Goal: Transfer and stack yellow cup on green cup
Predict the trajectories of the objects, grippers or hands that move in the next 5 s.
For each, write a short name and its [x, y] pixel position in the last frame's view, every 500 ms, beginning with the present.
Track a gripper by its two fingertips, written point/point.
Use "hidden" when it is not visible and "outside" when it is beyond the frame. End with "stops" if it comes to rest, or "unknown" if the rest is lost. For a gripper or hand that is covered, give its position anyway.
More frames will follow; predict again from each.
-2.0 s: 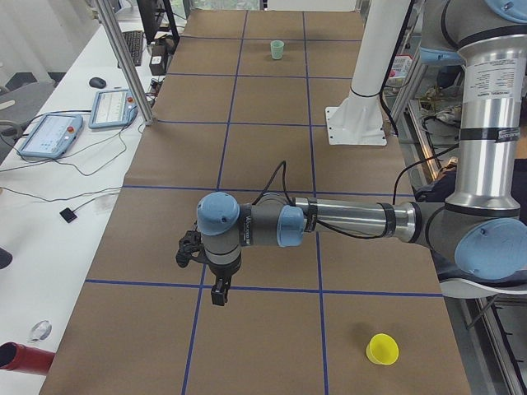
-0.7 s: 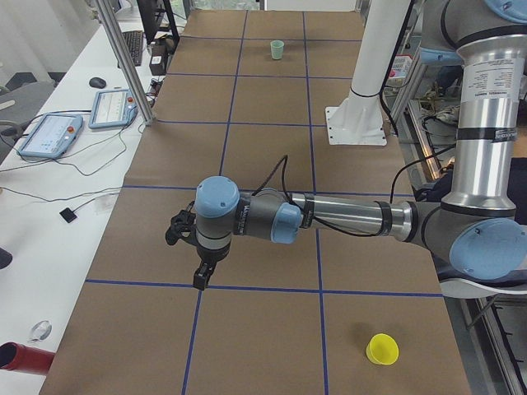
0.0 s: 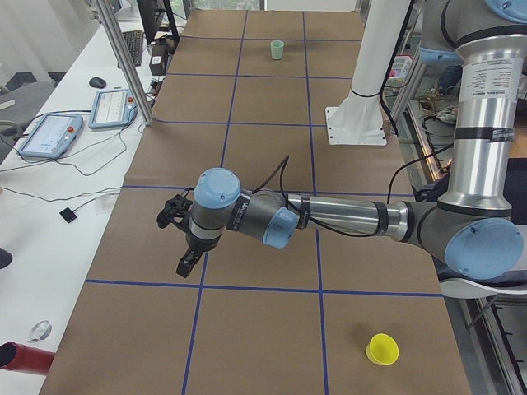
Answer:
robot's left gripper: [186, 273]/[205, 247] [182, 267]/[200, 241] [176, 267]/[185, 238] [197, 287]/[193, 258] [239, 328]/[217, 301] [281, 361]/[244, 344] [320, 360]/[281, 361] [359, 346]/[327, 363] [356, 334]/[334, 358] [364, 322]/[348, 348] [367, 315]/[354, 342]

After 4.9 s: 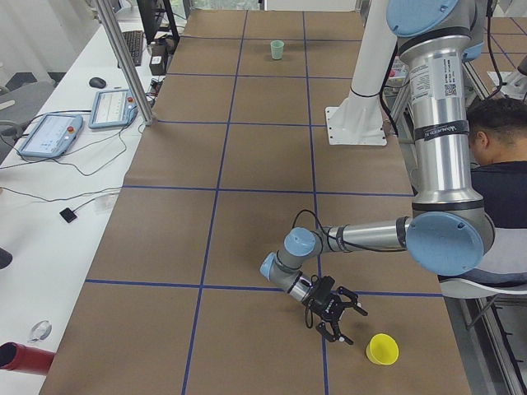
yellow cup: [382, 350] [382, 350] [383, 350] [384, 350] [385, 350] [385, 350] [385, 351] [385, 351] [385, 355] [388, 363] [393, 376]
robot's left gripper: [367, 316]/[354, 343] [368, 323]/[356, 350] [374, 324]/[364, 352] [379, 324]/[370, 352] [380, 325]/[371, 353] [381, 328]/[371, 357] [385, 334]/[375, 363] [389, 340]/[379, 370] [390, 343]/[381, 373] [389, 352]/[381, 374] [400, 365]/[389, 387]

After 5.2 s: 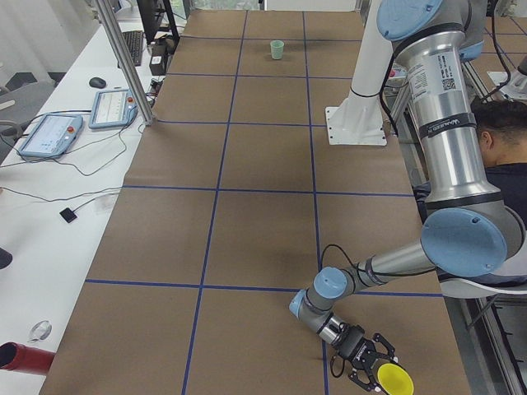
yellow cup: [394, 380] hidden hidden hidden [207, 376] [178, 319] [148, 256] [160, 208] [174, 162] [203, 140] [235, 112]
robot's left gripper: [404, 374]/outside outside outside outside outside/[210, 383] [162, 321]/[154, 302] [148, 271]/[149, 251] [145, 217]/[155, 202] [167, 167]/[183, 158] [195, 142]/[213, 138] [232, 119]/[248, 119]
robot's right gripper: [260, 4]/outside [260, 4]/outside [258, 3]/outside [255, 2]/outside [252, 1]/outside [252, 1]/outside [251, 1]/outside [250, 0]/outside outside outside outside

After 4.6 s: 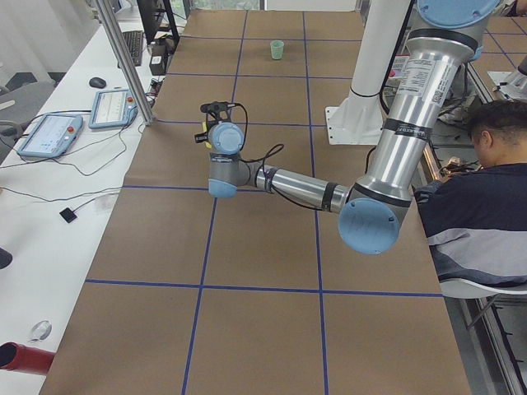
yellow cup: [210, 134] [243, 105] [254, 88] [255, 88] stops
robot's left gripper: [205, 136]/[222, 134] [238, 113]/[254, 113] [245, 90]/[260, 91] [243, 91]/[258, 91] [244, 95]/[258, 95] [245, 96]/[259, 95] [246, 94]/[261, 93] stops
robot's right gripper: outside outside [227, 9]/[230, 9] [235, 25]/[235, 25] [245, 48]/[245, 47] [250, 63]/[249, 61] [247, 73]/[247, 69] [250, 78]/[250, 74] [254, 82]/[253, 77] [257, 87]/[257, 81] [259, 89]/[258, 83]

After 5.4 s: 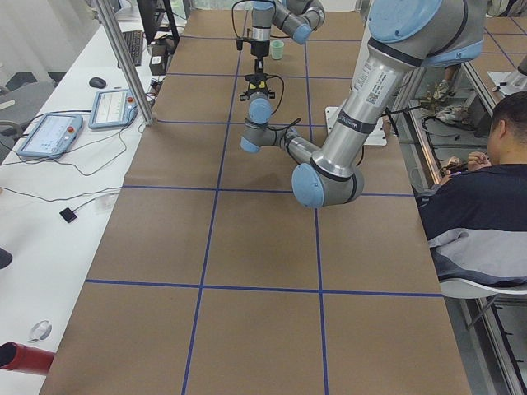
yellow cup: [258, 90] [258, 89] [253, 83] [240, 68] [226, 53] [223, 41] [226, 30] [232, 25] [241, 22] [255, 22] [266, 26]
robot's left gripper: [249, 91]/[264, 90] [247, 91]/[266, 89] [246, 92]/[266, 90] [246, 94]/[266, 91] [241, 100]/[261, 97] [214, 116]/[233, 109] [186, 158]/[203, 149] [171, 204]/[188, 194] [158, 239]/[178, 223] [163, 286]/[180, 261] [191, 301]/[204, 273]
robot's right gripper: [258, 88]/[258, 87] [257, 88]/[257, 87] [255, 86]/[255, 86] [243, 75]/[243, 75] [227, 56]/[228, 56] [223, 36]/[223, 36] [226, 26]/[226, 26] [231, 22]/[231, 22] [240, 19]/[240, 19] [255, 20]/[255, 20] [270, 22]/[270, 22]

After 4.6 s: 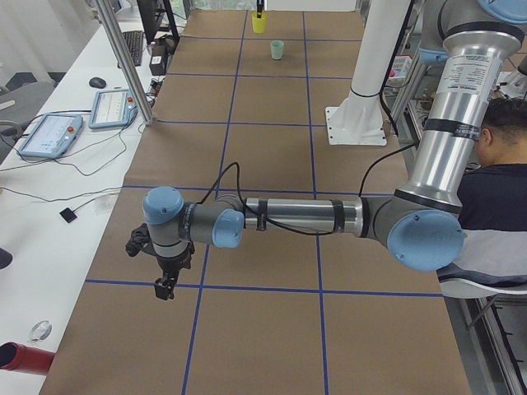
yellow cup: [259, 22] [269, 27] [278, 32] [278, 38] [278, 43] stops
robot's left gripper: [171, 296]/[187, 269] [196, 300]/[209, 271] [208, 296]/[220, 267] [209, 295]/[221, 266] [209, 294]/[221, 266] [209, 294]/[221, 266] [209, 295]/[221, 267] [209, 296]/[222, 268] [211, 299]/[223, 270] [218, 308]/[228, 278] [216, 299]/[226, 269]
robot's right gripper: [259, 20]/[259, 20] [273, 23]/[273, 23] [278, 29]/[278, 28] [278, 31]/[278, 31] [278, 32]/[278, 32] [277, 33]/[276, 30] [270, 30]/[270, 24] [262, 17]/[262, 10] [265, 7]/outside stops

